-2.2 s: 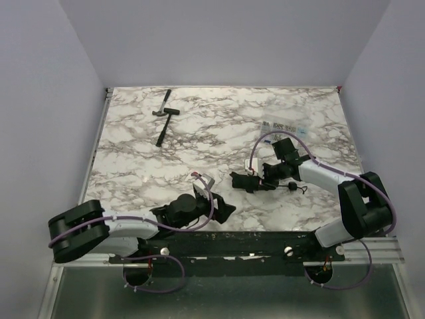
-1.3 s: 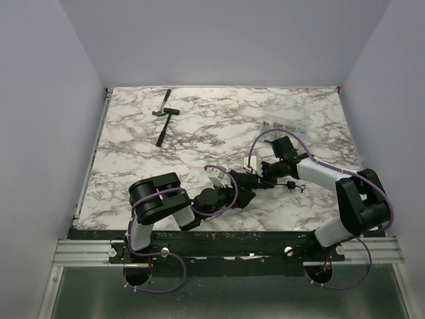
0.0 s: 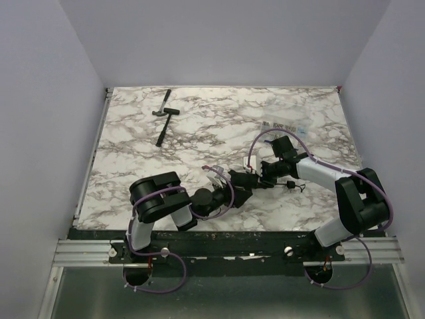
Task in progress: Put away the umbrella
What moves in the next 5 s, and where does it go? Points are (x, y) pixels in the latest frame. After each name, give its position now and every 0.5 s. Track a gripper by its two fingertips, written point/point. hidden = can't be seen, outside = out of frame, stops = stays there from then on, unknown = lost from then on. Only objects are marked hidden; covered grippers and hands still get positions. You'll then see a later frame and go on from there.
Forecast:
robot's left gripper: (243, 188)/(251, 191) (245, 187)/(253, 189) (247, 187)/(252, 189) (247, 190)/(248, 190) (244, 191)/(244, 191) (240, 192)/(241, 192) (242, 193)/(243, 193) (240, 192)/(240, 192) (241, 189)/(241, 190) (238, 185)/(245, 184) (226, 188)/(236, 187)

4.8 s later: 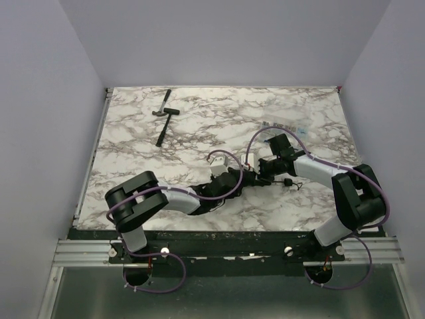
robot's left gripper: (233, 186)/(240, 185) (224, 194)/(225, 194) (240, 192)/(240, 192) (239, 184)/(239, 184) (222, 190)/(223, 190) (198, 175)/(214, 182) (201, 186)/(214, 189) (215, 186)/(222, 189) (216, 185)/(223, 190) (216, 182)/(229, 202) (244, 178)/(242, 202)
robot's right gripper: (254, 183)/(254, 177) (254, 183)/(254, 177) (254, 184)/(254, 177) (254, 183)/(254, 177) (254, 183)/(254, 176) (259, 198)/(255, 177) (272, 187)/(274, 163) (307, 191)/(313, 183) (292, 190)/(296, 168) (262, 192)/(264, 169) (292, 185)/(298, 166)

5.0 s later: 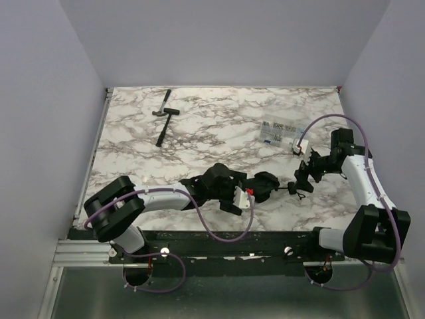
black folding umbrella: (258, 187) (258, 187) (258, 185) (256, 180) (256, 179) (255, 177) (254, 177) (253, 177) (252, 182) stops
robot's left gripper: (244, 179)/(240, 203) (248, 178)/(245, 199) (247, 181)/(247, 191) (244, 178)/(245, 185) (243, 178)/(243, 184) (242, 176)/(243, 182) (245, 176)/(246, 183) (244, 176)/(245, 182) (238, 176)/(242, 192) (220, 164)/(230, 184) (176, 165)/(197, 182)
robot's right gripper: (293, 186)/(300, 167) (296, 189)/(303, 172) (296, 193)/(302, 176) (309, 180)/(311, 177) (282, 177)/(283, 176) (284, 175)/(285, 174) (289, 173)/(290, 172) (273, 174)/(274, 173) (281, 176)/(287, 169) (263, 186)/(263, 162) (242, 192)/(241, 170)

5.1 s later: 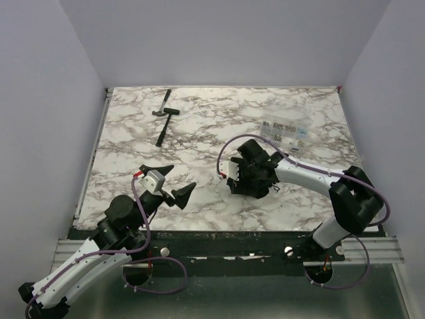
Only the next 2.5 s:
black folding umbrella: (251, 184) (246, 176) (225, 147) (223, 142) stops
robot's left gripper: (174, 166)/(195, 183) (172, 169)/(193, 185) (172, 173)/(192, 188) (171, 173)/(191, 188) (171, 173)/(191, 188) (169, 158)/(191, 166)
robot's right gripper: (242, 192)/(242, 172) (237, 181)/(239, 170) (212, 139)/(221, 134) (209, 138)/(221, 133) (206, 137)/(222, 128) (224, 129)/(240, 115)

